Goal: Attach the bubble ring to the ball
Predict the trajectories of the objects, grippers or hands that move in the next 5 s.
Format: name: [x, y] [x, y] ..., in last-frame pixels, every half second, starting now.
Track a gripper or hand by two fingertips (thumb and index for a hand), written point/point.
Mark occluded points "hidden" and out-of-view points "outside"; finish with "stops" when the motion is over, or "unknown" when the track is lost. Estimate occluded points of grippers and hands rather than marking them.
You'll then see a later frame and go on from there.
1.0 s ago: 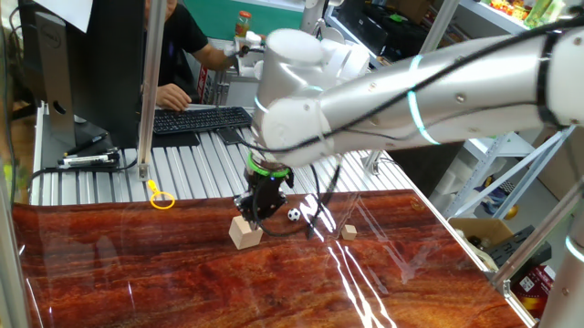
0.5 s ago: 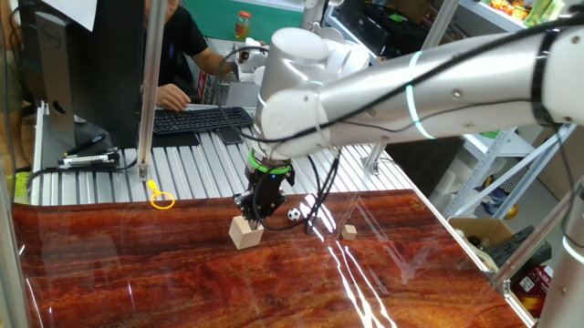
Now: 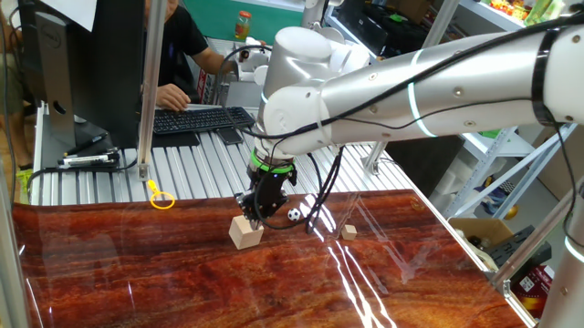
hand on the right: [239, 55]/[248, 54] [239, 54]/[247, 51] [238, 52]/[245, 49] [234, 50]/[242, 46] [229, 47]/[236, 42] [224, 44]/[231, 39] [224, 41]/[232, 36] [231, 41]/[240, 37] [240, 44]/[250, 41] [246, 47]/[256, 45] [249, 49]/[259, 47]
gripper: [252, 229]/[252, 229] [249, 224]/[249, 224] [249, 224]/[249, 224] [250, 224]/[250, 224] [249, 224]/[249, 224] [250, 224]/[250, 224] [250, 225]/[250, 225] [257, 229]/[257, 229] [277, 232]/[277, 232] [296, 242]/[296, 242] [300, 247]/[300, 247]

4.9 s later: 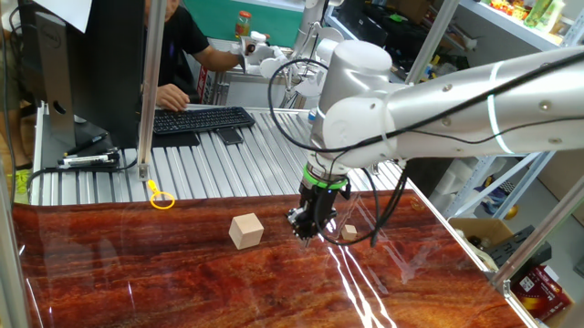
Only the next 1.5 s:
hand on the left: [185, 98]/[190, 102] [190, 97]/[195, 101] [205, 95]/[212, 100] [222, 98]/[232, 102]

